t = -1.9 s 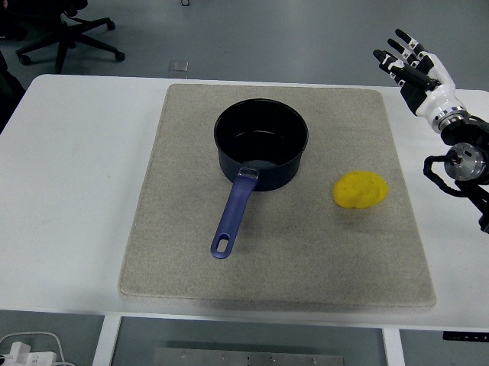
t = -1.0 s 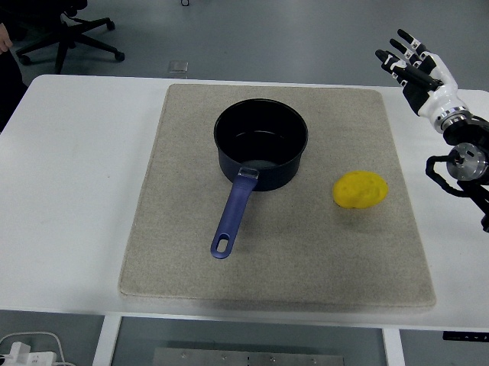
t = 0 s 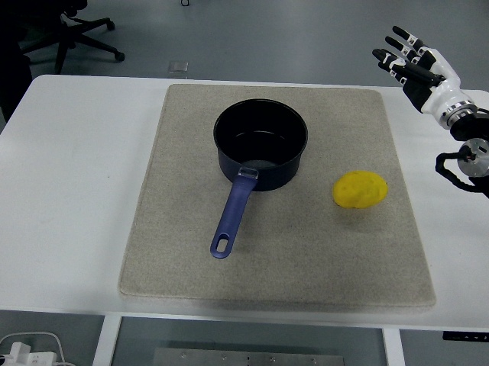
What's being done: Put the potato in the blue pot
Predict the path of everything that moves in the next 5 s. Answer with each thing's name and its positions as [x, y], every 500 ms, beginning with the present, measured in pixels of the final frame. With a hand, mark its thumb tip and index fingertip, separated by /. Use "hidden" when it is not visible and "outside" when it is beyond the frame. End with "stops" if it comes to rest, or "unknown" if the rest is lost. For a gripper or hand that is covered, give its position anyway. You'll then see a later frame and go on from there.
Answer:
yellow potato: [360, 189] [360, 189] [360, 189] [360, 189] [360, 189] [361, 190] [366, 194] [370, 192] [373, 175] [400, 117] [404, 72]
white and black robot hand: [374, 52]/[393, 27] [386, 81]/[397, 37] [391, 139]/[380, 85] [375, 186]/[349, 135] [370, 206]/[340, 160] [374, 213]/[344, 170] [377, 214]/[350, 179] [382, 210]/[355, 177] [385, 194]/[358, 160] [411, 139]/[386, 98] [414, 95]/[391, 51]

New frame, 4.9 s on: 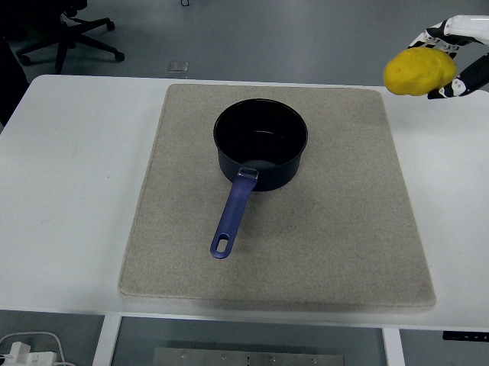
yellow potato: [419, 72] [360, 73] [280, 87] [258, 112] [258, 132] [258, 133] [269, 145] stops
white and black robot hand: [429, 95]/[407, 50] [370, 96]/[346, 52] [292, 107]/[267, 65] [272, 130]/[247, 92] [271, 148]/[248, 113] [273, 147]/[249, 105] [276, 102]/[252, 49] [344, 33]/[357, 1] [380, 45]/[396, 25] [408, 56]/[426, 45] [406, 57]/[424, 48]

